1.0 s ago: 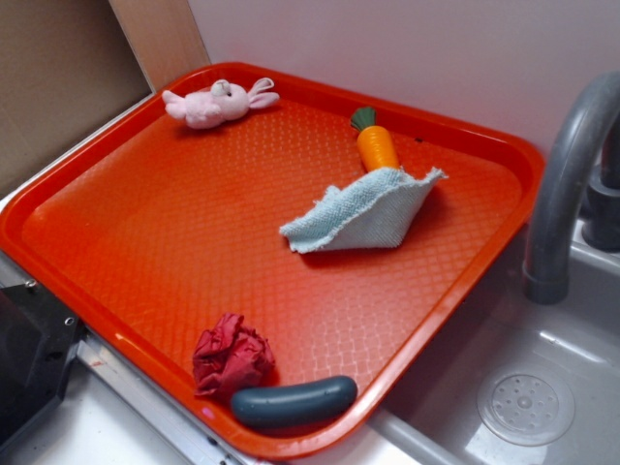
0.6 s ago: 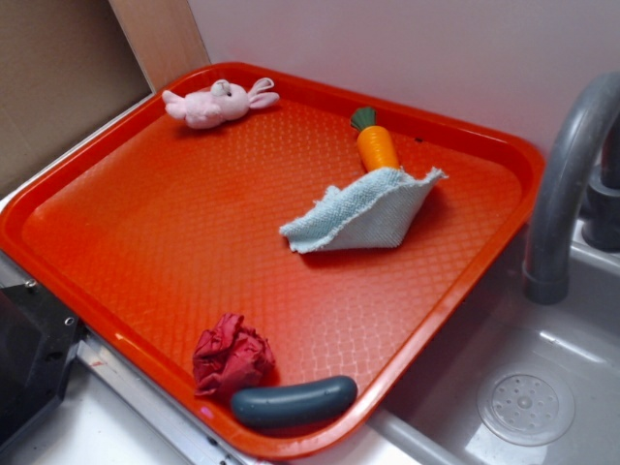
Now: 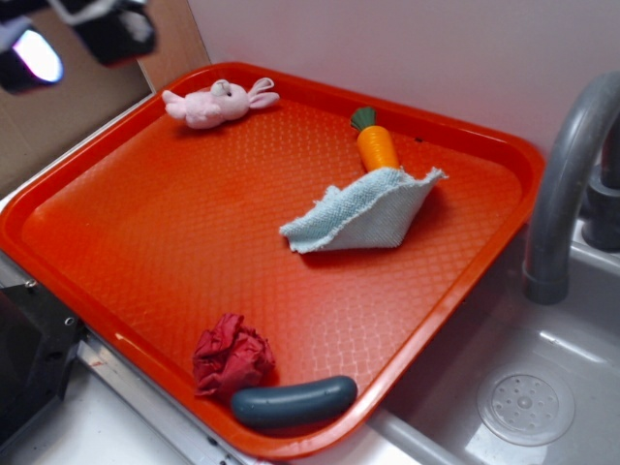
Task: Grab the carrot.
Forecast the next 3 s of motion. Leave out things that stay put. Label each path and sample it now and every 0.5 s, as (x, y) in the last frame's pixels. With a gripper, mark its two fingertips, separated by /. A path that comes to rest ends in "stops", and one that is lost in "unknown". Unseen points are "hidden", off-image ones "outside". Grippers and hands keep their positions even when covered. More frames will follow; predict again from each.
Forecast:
orange toy carrot: (379, 154) (379, 154) (379, 154) (378, 154) (365, 149) (343, 140) (321, 131)
light blue cloth: (362, 213) (362, 213) (362, 213) (362, 213) (357, 218) (344, 229) (331, 240)
robot's right gripper: (90, 82)/(166, 59) (212, 106)/(287, 79) (304, 131)/(385, 109) (353, 158)/(432, 142) (355, 170)/(428, 159) (388, 182)/(444, 176) (329, 139)/(380, 139)

